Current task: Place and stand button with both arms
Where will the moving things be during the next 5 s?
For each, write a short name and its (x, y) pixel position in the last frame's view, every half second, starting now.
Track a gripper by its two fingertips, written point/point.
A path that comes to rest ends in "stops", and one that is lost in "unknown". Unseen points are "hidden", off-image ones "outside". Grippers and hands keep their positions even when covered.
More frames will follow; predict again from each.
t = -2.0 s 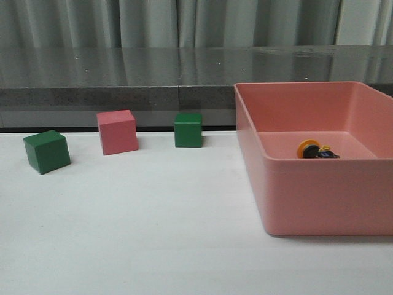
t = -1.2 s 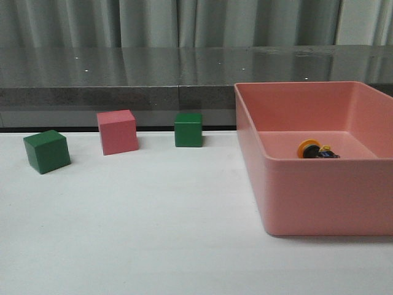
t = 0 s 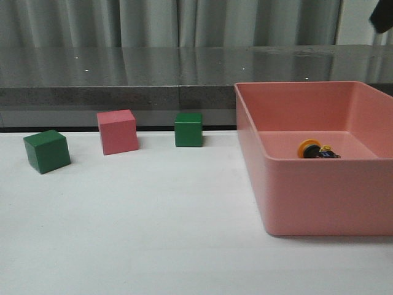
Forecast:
yellow-capped push button: (319, 154) (319, 154) (319, 154) (319, 141) (273, 111) (171, 134) (143, 174) (143, 186) stops
robot's right gripper: outside (338, 93)/(368, 92) (330, 132)/(358, 129) (339, 144)/(356, 143) (300, 34)/(316, 33) (193, 97)/(197, 86) (171, 158)/(173, 146) (171, 168)/(174, 147) (179, 65)/(186, 53) outside outside

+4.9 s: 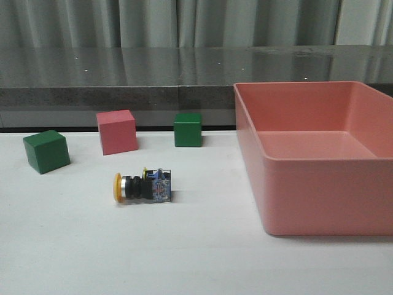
robot's left gripper: outside outside outside outside outside outside (76, 81)/(84, 83) (100, 112)/(109, 116) (119, 124)/(117, 142) (126, 156)/(124, 175) (129, 178)/(129, 193)

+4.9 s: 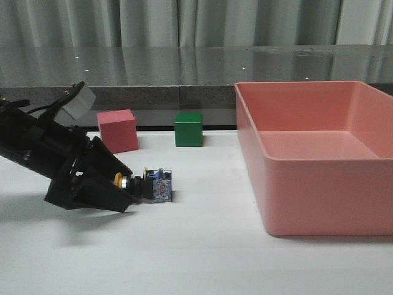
yellow-capped push button: (143, 186) (150, 185) (110, 120) (94, 125) (87, 140) (88, 153) (89, 167) (90, 168) stops
robot's left gripper: (129, 177)/(128, 194) (134, 179)/(133, 188) (94, 104)/(92, 112) (74, 98)/(65, 109) (86, 123)/(73, 135) (92, 132)/(81, 144) (95, 144)/(84, 157) (96, 145)/(85, 157) (97, 145)/(86, 158) (100, 140)/(81, 163) (92, 121)/(70, 145)

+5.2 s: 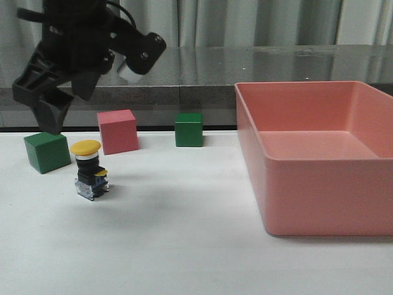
robot's left gripper: (87, 96)/(66, 122) (41, 22)/(41, 23) outside outside outside outside outside stops

